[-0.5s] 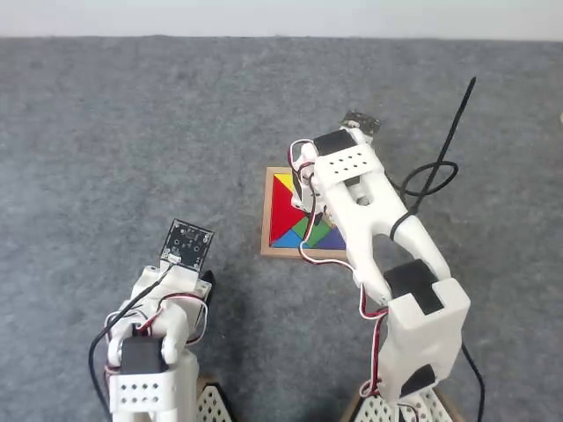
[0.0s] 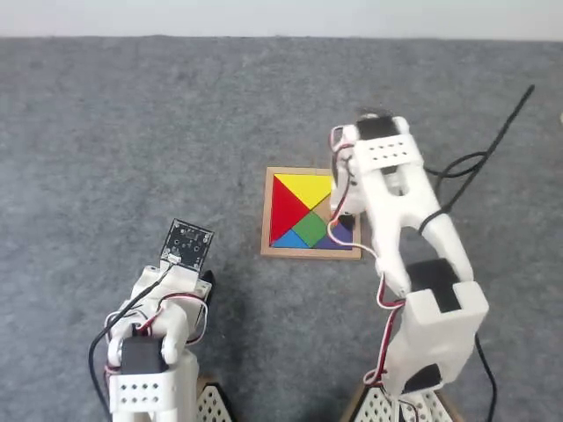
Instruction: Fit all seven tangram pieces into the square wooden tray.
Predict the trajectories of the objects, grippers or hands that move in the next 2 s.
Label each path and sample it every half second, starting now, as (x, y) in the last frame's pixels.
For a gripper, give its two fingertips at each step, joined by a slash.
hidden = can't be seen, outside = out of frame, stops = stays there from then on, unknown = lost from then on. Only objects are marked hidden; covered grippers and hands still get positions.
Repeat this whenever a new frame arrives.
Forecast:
right gripper: (361, 216)/(346, 217) (385, 241)/(371, 241) (409, 266)/(397, 266) (413, 279)/(403, 278) (419, 280)/(411, 279)

